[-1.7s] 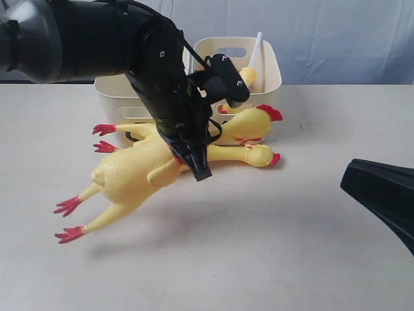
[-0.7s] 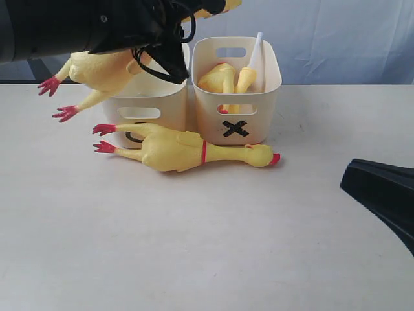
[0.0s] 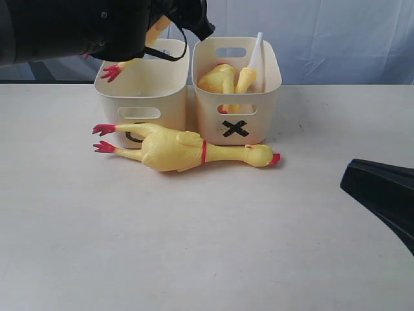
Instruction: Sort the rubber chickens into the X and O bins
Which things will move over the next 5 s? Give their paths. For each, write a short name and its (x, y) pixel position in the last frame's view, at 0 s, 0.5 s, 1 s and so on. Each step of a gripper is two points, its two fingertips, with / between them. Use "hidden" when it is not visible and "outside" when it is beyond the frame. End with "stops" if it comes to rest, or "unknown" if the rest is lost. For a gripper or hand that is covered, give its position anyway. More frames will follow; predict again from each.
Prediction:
yellow rubber chicken: (136, 32) (141, 39) (146, 46) (144, 55) (143, 64) (146, 66) (152, 65) (158, 63) stops
robot's left gripper: outside outside/(197, 2) outside/(182, 1) outside/(190, 4) (156, 1)/(168, 12) (141, 9)/(167, 25) (139, 4)/(166, 17) (139, 0)/(167, 13) (131, 11)/(158, 26) (154, 46)/(173, 72) (176, 85)/(189, 114)

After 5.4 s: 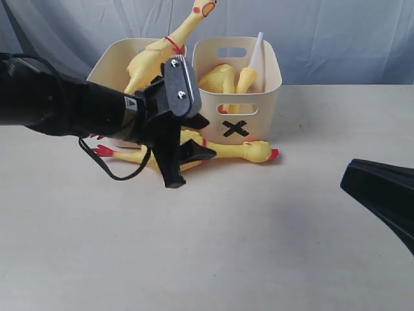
yellow rubber chicken: (180, 150) (180, 150) (180, 150) (180, 150) (180, 150) (180, 151) (180, 152) (177, 160) (171, 165) (152, 162) (121, 151)
robot's left gripper: (208, 125)/(214, 156) (206, 151)/(207, 182) (222, 143)/(224, 172) (227, 140)/(229, 168) (223, 139)/(224, 166) (221, 143)/(223, 168) (221, 147)/(222, 160) (224, 149)/(225, 161) (222, 149)/(225, 161) (217, 139)/(220, 152) (191, 118)/(197, 131)

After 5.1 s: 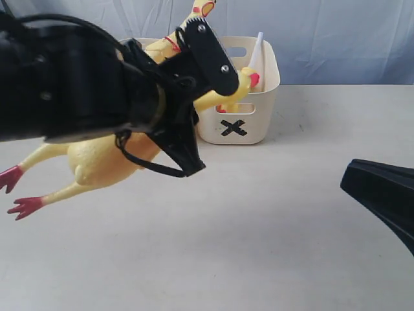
yellow rubber chicken: (115, 149) (38, 86) (0, 23) (54, 22) (109, 21) (132, 46) (134, 51) (140, 63) (139, 71) (129, 75) (128, 75)
robot's left gripper: (184, 106)/(191, 120) (98, 20)/(111, 34) outside outside outside outside outside (120, 12)/(127, 6) (119, 25)/(129, 17) (117, 27)/(137, 12) (112, 19)/(136, 6)

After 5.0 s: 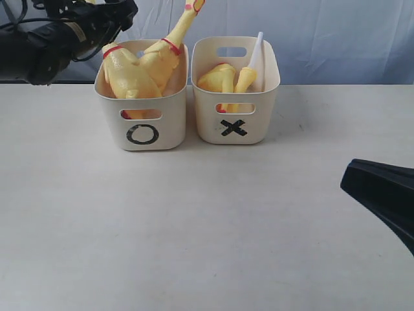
robot's left gripper: (112, 19)/(136, 6) (91, 12)/(95, 12) (55, 28)/(55, 28) outside outside outside outside outside outside outside outside
robot's right gripper: (340, 171)/(341, 170) (340, 171)/(341, 170) (340, 171)/(341, 170) (340, 171)/(341, 170) (342, 170)/(342, 170) outside outside outside outside outside outside

